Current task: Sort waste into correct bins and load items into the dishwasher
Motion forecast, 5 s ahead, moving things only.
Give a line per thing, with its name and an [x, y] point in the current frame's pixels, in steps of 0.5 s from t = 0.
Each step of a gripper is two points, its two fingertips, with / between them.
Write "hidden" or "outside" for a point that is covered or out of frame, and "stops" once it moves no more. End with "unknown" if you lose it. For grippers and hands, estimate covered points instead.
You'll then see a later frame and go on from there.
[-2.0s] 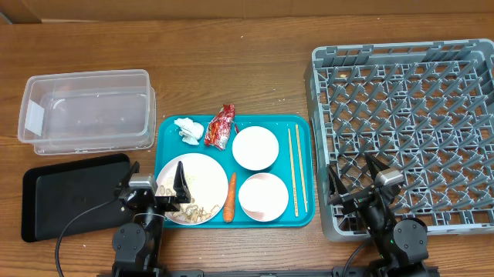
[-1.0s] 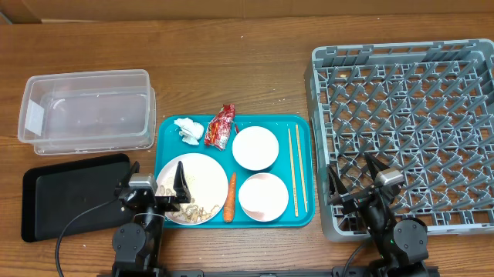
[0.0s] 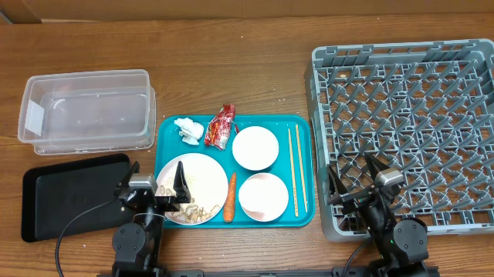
robot's left gripper: [139, 163]/[179, 163] [139, 163]/[179, 163] [139, 163]/[179, 163] [139, 163]/[179, 163] [139, 163]/[179, 163] [141, 163]/[181, 163] [167, 159]/[199, 167] [155, 156]/[193, 163] [167, 136]/[205, 135] [222, 172]/[251, 181] [241, 183]/[259, 190]
robot's right gripper: [330, 166]/[367, 155] [330, 166]/[367, 155] [330, 166]/[367, 155] [330, 166]/[367, 155] [330, 166]/[367, 155] [330, 166]/[367, 155] [329, 167]/[367, 155] [330, 173]/[364, 162] [344, 167]/[386, 162] [353, 169]/[393, 175] [370, 164]/[411, 184]

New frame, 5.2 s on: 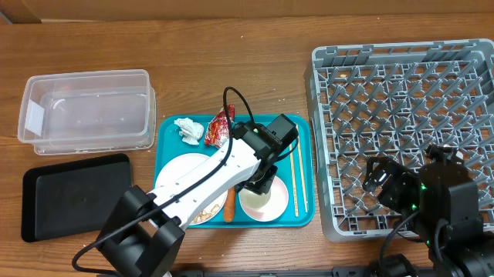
white cup: [257, 192] [271, 173] [292, 137] [293, 138] [280, 162] [267, 187] [264, 195] [264, 197] [264, 197] hidden hidden
robot's left gripper: [242, 181]/[253, 185] [249, 168]/[249, 168] [274, 129]/[274, 129] [281, 126]/[281, 126] [281, 125]/[281, 127] [278, 125]/[280, 127] [253, 143]/[262, 143] [232, 167]/[253, 173] [209, 161]/[234, 164] [119, 137]/[161, 113] [119, 138]/[161, 114]
robot's right gripper: [370, 162]/[410, 182] [368, 157]/[409, 175] [307, 152]/[335, 136] [288, 153]/[300, 131] [295, 152]/[306, 138] [305, 158]/[327, 149] [316, 157]/[344, 154] [331, 156]/[362, 161] [342, 164]/[381, 169] [267, 203]/[305, 189] [246, 200]/[279, 188]

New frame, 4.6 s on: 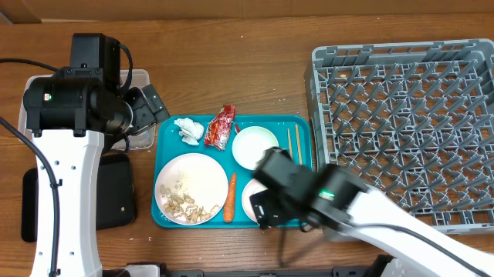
white cup: hidden hidden hidden hidden [369, 154] [428, 161] [419, 169] hidden hidden [417, 172] [417, 172]
robot's right gripper: [261, 209]/[295, 195] [247, 199]/[279, 187] [256, 201]/[275, 194] [263, 188]/[284, 182] [375, 156]/[402, 165] [431, 146]/[458, 163] [421, 146]/[454, 166] [339, 158]/[371, 160] [288, 146]/[313, 146] [278, 145]/[296, 146] [274, 146]/[286, 147]

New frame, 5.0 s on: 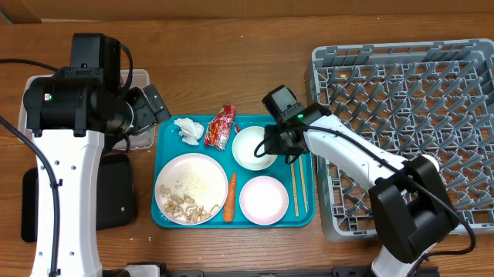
white bowl: [255, 148] [264, 130] [305, 115] [398, 105] [419, 101] [398, 101] [417, 100] [411, 95] [414, 92] [405, 93] [403, 94]
robot's right gripper: [274, 146]/[286, 147] [285, 152]/[285, 152] [357, 110]/[357, 110] [449, 118]/[449, 118] [437, 113]/[437, 113] [394, 104]/[395, 104] [431, 103]/[431, 103] [417, 97]/[417, 98] [423, 91]/[423, 91] [410, 92]/[410, 92] [409, 90]/[410, 90]

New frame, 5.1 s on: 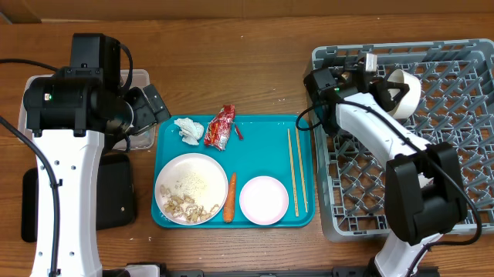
white bowl: [404, 94] [410, 95] [384, 96] [367, 99] [367, 99] [367, 99] [367, 99] [367, 99] [367, 99] [367, 99] hidden
pink bowl: [264, 200] [264, 200] [264, 200] [264, 200] [264, 200] [263, 193] [283, 153] [395, 103] [466, 80] [469, 87] [432, 93]
robot's right gripper: [409, 90]/[409, 90] [418, 91]/[418, 91] [363, 101]/[380, 91] [277, 125]/[304, 115] [271, 193]/[293, 184] [290, 194]/[290, 194] [296, 150]/[297, 150] [407, 106]/[407, 106] outside [472, 101]/[472, 101] [427, 91]/[438, 91]

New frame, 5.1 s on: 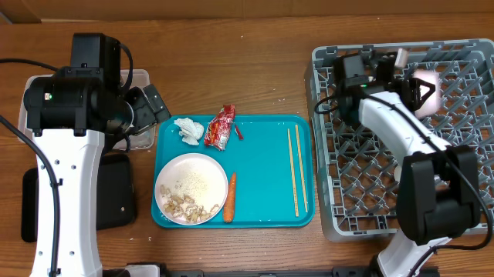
pink bowl: [424, 93] [410, 96] stops
wooden chopstick: [293, 172] [293, 172] [293, 172] [285, 168] [278, 163] [275, 161] [275, 161] [274, 163] [278, 154] [333, 106] [336, 128]
robot's right gripper: [411, 92]/[435, 91] [331, 101]/[370, 95] [284, 157]/[306, 154] [288, 173]/[302, 171] [291, 176]/[291, 176] [305, 130]/[307, 130] [272, 162]/[285, 157] [279, 165]/[279, 164] [283, 154]/[283, 154] [336, 114]/[336, 114] [300, 136]/[314, 133]

